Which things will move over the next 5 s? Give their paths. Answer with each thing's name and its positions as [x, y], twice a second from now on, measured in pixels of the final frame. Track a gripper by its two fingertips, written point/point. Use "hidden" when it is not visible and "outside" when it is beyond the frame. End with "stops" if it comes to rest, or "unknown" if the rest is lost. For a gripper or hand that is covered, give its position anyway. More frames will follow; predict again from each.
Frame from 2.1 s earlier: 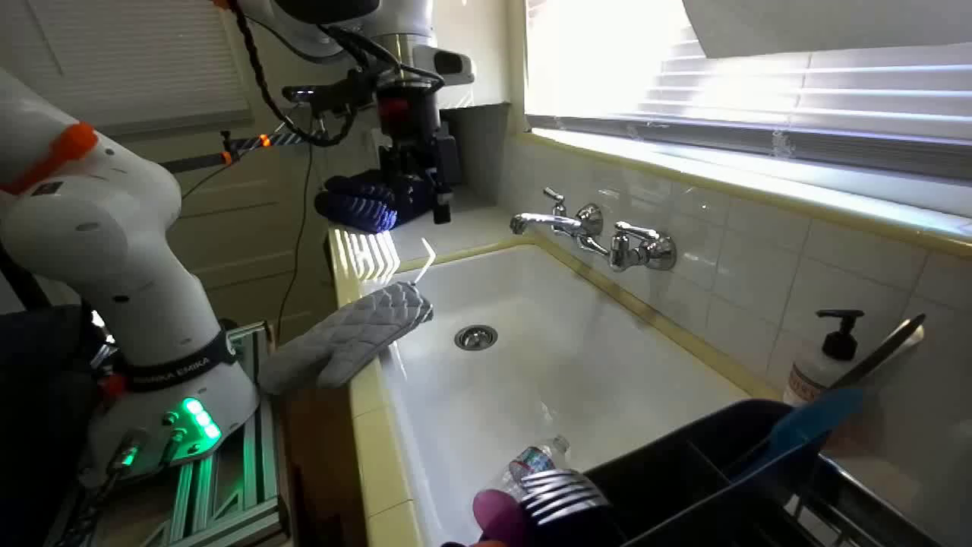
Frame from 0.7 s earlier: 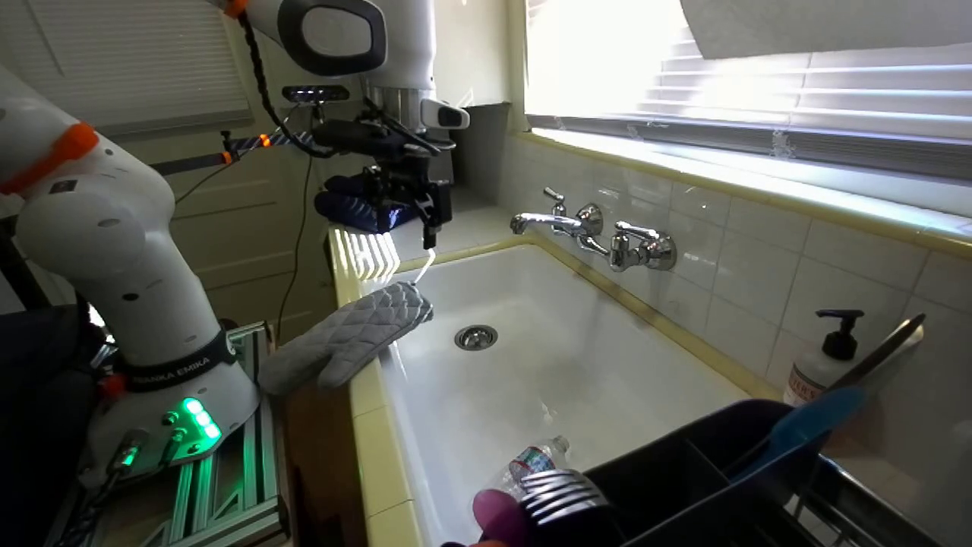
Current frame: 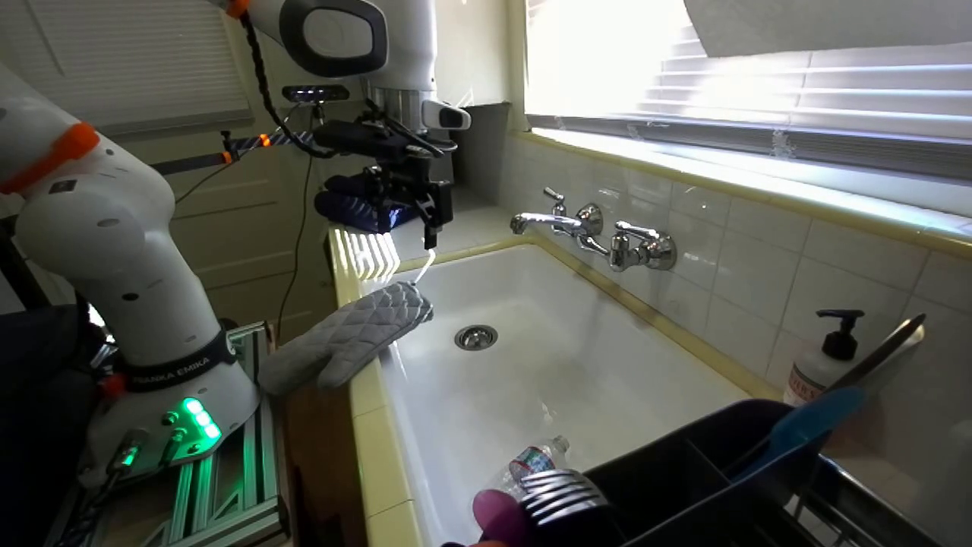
grey quilted oven mitt: [349, 334] [349, 334] [349, 334] [349, 334] [349, 334] [349, 334] [349, 334] [349, 334] [344, 330] [340, 322] [349, 312]
gripper: [429, 248]/[386, 236] [425, 238]/[381, 220] [418, 246]/[372, 226] [415, 259]/[371, 237] [419, 268]/[375, 244] [430, 287]/[390, 261] [437, 313]/[400, 286] [431, 328]/[398, 298] [404, 315]/[383, 290] [387, 291]/[382, 284] [398, 281]/[394, 275]

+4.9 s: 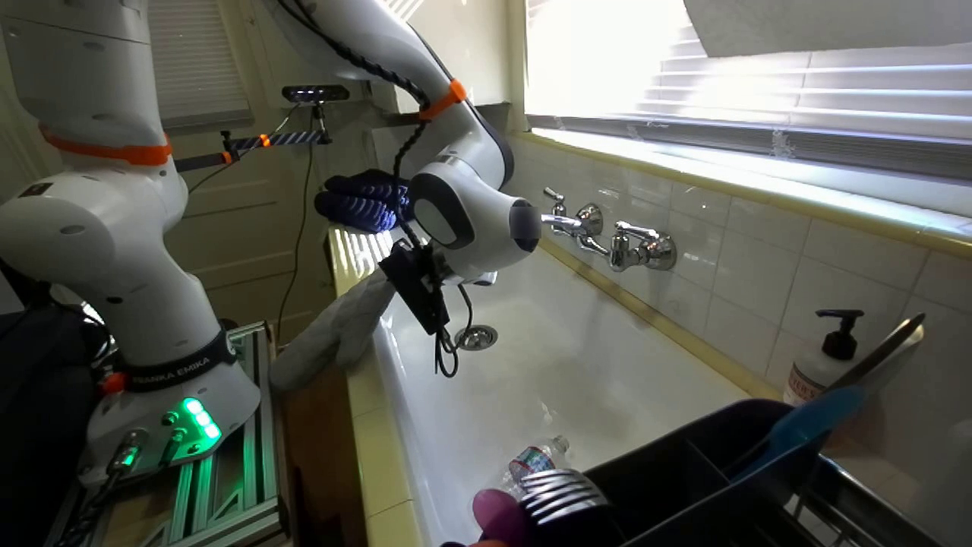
grey quilted oven mitt: [345, 319] [361, 290] [386, 250] [410, 204] [417, 154] [420, 115] [418, 91] [418, 93] [418, 93] [418, 93] [419, 82]
gripper: [394, 288]/[390, 281] [406, 250]/[400, 245] [413, 207]/[407, 202] [417, 157]/[410, 154] [415, 108]/[407, 106] [408, 60]/[400, 59] [406, 34]/[398, 34] stops

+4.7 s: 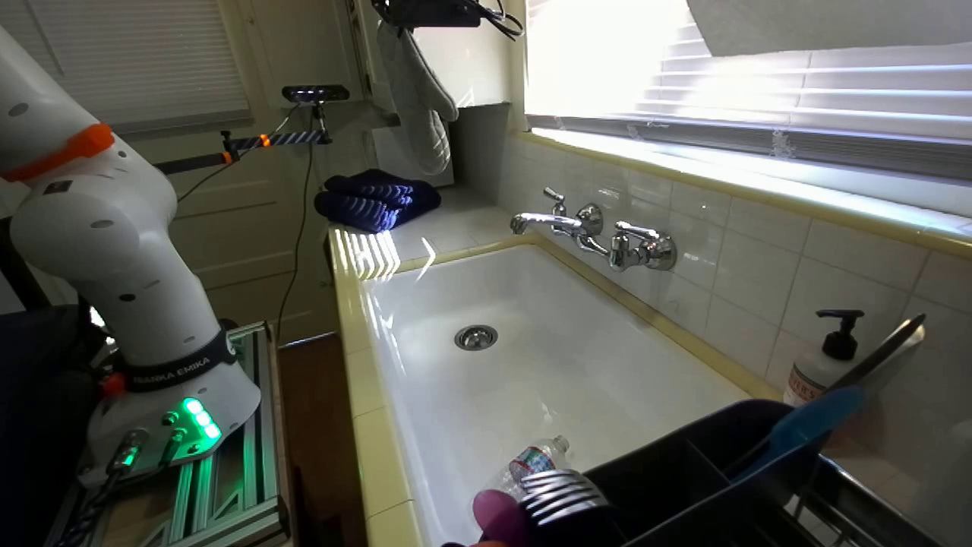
grey quilted oven mitt: [418, 93] [419, 73] [421, 54] [423, 36] [430, 27] [436, 19] [444, 11] [459, 8] [473, 5] [484, 2] hidden
gripper: [407, 36]/[399, 36] [407, 35]/[399, 35] [406, 3]/[398, 4] outside outside outside outside outside outside outside outside

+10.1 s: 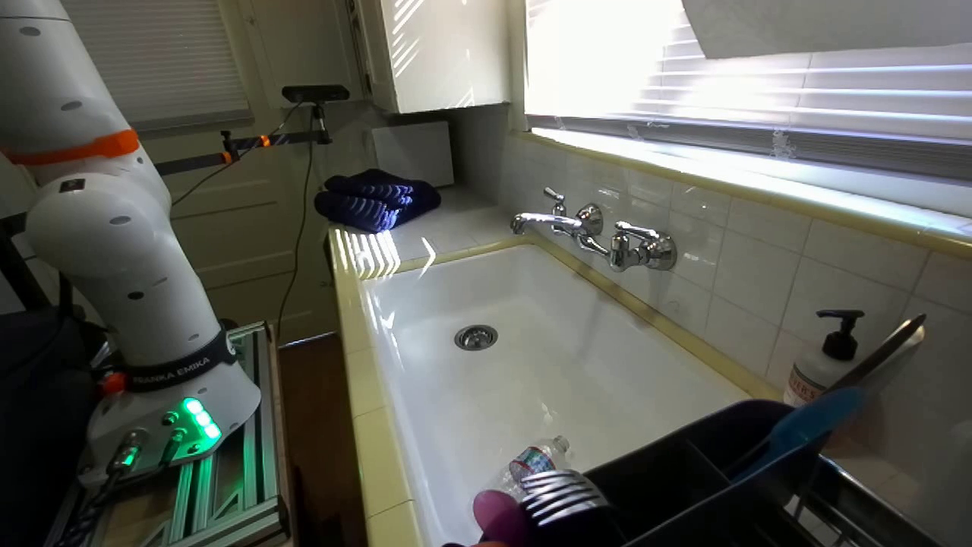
grey quilted oven mitt: hidden hidden [481, 2] [434, 7] [413, 10] stops

